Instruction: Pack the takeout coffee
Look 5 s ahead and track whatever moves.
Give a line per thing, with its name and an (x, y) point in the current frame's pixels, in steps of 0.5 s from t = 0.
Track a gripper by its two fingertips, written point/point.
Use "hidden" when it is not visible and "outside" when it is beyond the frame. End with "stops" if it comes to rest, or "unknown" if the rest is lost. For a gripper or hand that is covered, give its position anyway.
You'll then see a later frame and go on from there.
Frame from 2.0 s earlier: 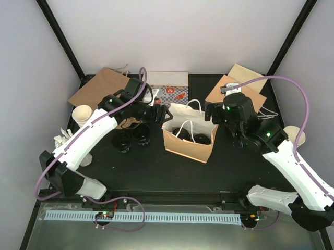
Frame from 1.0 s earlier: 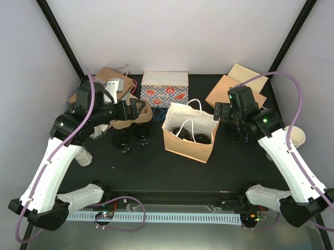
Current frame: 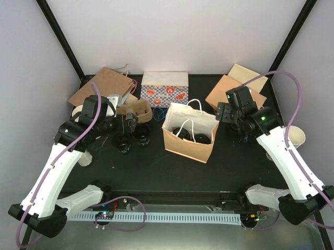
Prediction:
white paper-wrapped straw: (73, 147) (73, 147) (73, 147) (73, 147) (73, 147) (73, 147) (73, 146) (74, 142) (44, 120) (20, 113) (78, 82)
robot's left gripper: (117, 119)/(138, 119) (111, 120)/(131, 121) (101, 117)/(118, 115) (75, 124)/(86, 119) (52, 127)/(62, 120) (57, 132)/(66, 126) (62, 128)/(62, 128) (54, 122)/(54, 122) (35, 111)/(35, 111) (12, 113)/(12, 113) (68, 76)/(68, 76)

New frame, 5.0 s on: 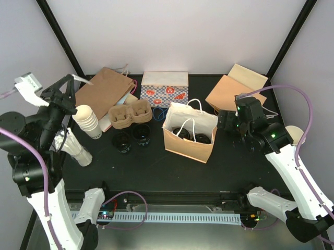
white paper-wrapped straw: (82, 80) (107, 84) (143, 87) (162, 93) (170, 101) (172, 112) (174, 123) (175, 132) stops
robot's left gripper: (70, 75)/(70, 75) (97, 74)/(97, 74) (129, 78)/(129, 78) (152, 83)/(152, 83) (163, 91)/(163, 91) (163, 98)/(171, 101) (100, 92)/(123, 90) (71, 118)/(94, 112) (73, 125)/(89, 120) (68, 126)/(78, 123) (63, 127)/(73, 122)
robot's right gripper: (219, 114)/(242, 116) (221, 113)/(244, 116) (222, 113)/(245, 115) (222, 113)/(245, 115) (222, 113)/(246, 115) (223, 113)/(246, 116) (223, 113)/(246, 116) (221, 115)/(245, 117) (217, 120)/(239, 122) stops

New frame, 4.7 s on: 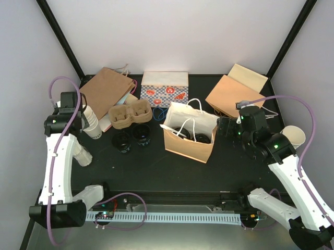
white paper-wrapped straw: (73, 146) (73, 146) (73, 146) (73, 143) (74, 140) (76, 135) (93, 108) (136, 110) (155, 109) (173, 108) (169, 108)
robot's left gripper: (65, 127)/(75, 123) (64, 129)/(73, 125) (68, 127)/(68, 127) (58, 117)/(58, 117) (58, 114)/(59, 114) (62, 112)/(62, 112) (78, 97)/(78, 97) (113, 92)/(113, 92) (138, 86)/(138, 86) (158, 83)/(158, 83) (153, 85)/(153, 85)

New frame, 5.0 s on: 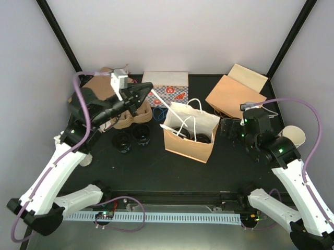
white paper-wrapped straw: (169, 108) (178, 111) (187, 114) (193, 118) (191, 123) (190, 129) stops
robot's left gripper: (152, 84)/(152, 84) (143, 79)/(143, 79) (162, 83)/(162, 83) (176, 91)/(189, 101) (140, 93)/(159, 104) (125, 117)/(145, 124) (128, 127)/(147, 134) (123, 124)/(143, 130) (110, 121)/(130, 121) (105, 120)/(125, 119) (101, 117)/(121, 117)
robot's right gripper: (222, 121)/(244, 123) (222, 121)/(245, 123) (223, 121)/(245, 124) (224, 120)/(247, 122) (227, 118)/(251, 121) (230, 122)/(252, 125) (226, 125)/(247, 125) (225, 126)/(246, 126) (223, 122)/(244, 122) (229, 120)/(246, 120) (229, 117)/(246, 117)

